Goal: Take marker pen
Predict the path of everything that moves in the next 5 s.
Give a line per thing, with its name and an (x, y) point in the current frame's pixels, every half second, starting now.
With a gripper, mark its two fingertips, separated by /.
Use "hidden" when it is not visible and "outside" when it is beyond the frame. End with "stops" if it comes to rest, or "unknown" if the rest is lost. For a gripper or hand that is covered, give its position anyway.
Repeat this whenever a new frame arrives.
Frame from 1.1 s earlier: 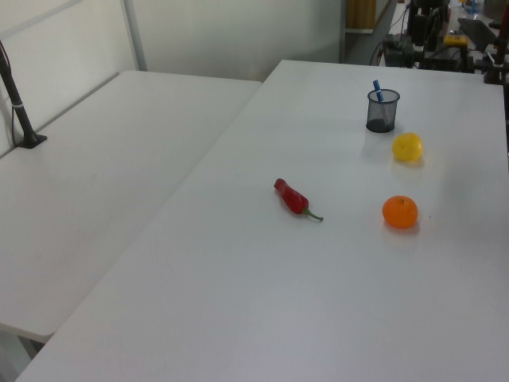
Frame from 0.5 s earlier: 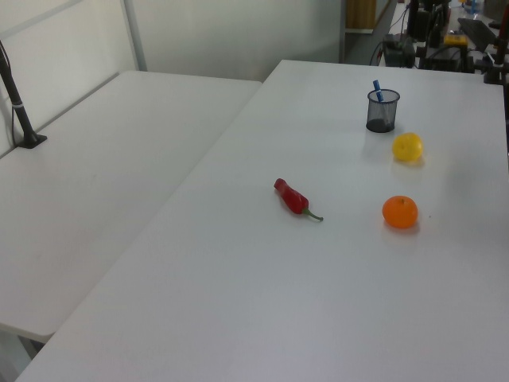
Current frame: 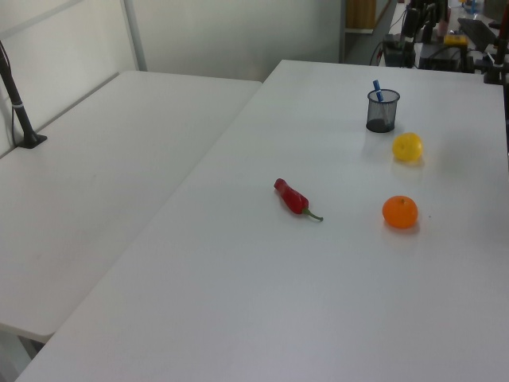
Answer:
blue and white marker pen: (382, 104) (382, 104) (382, 104) (382, 104) (382, 104) (382, 104) (382, 103) (380, 96) (378, 75) (378, 56) (377, 56)
gripper: (423, 42)/(407, 52) (413, 47)/(395, 57) (402, 54)/(383, 62) (389, 67)/(370, 72) (381, 80)/(366, 85) (377, 89)/(367, 92) (373, 90)/(369, 91) (372, 83)/(368, 84) (370, 58)/(366, 59) (372, 36)/(367, 36) (365, 39)/(361, 40)

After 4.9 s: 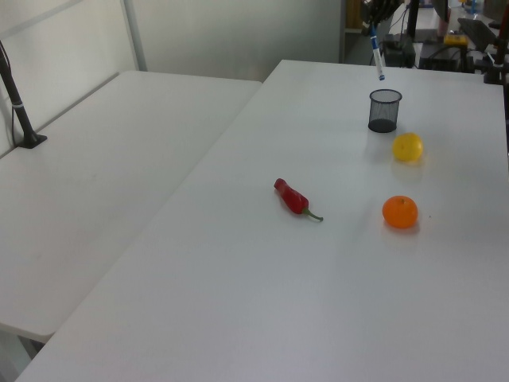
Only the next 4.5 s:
blue and white marker pen: (377, 53) (378, 72) (386, 103) (391, 132) (396, 155) (398, 172) (395, 183) stops
gripper: (367, 36)/(363, 36) (364, 55)/(360, 56) (365, 90)/(362, 92) (366, 124)/(364, 127) (370, 148)/(368, 152) (371, 167)/(370, 171) (373, 169)/(370, 179) (371, 145)/(363, 167) (380, 90)/(366, 104) (399, 68)/(384, 80)

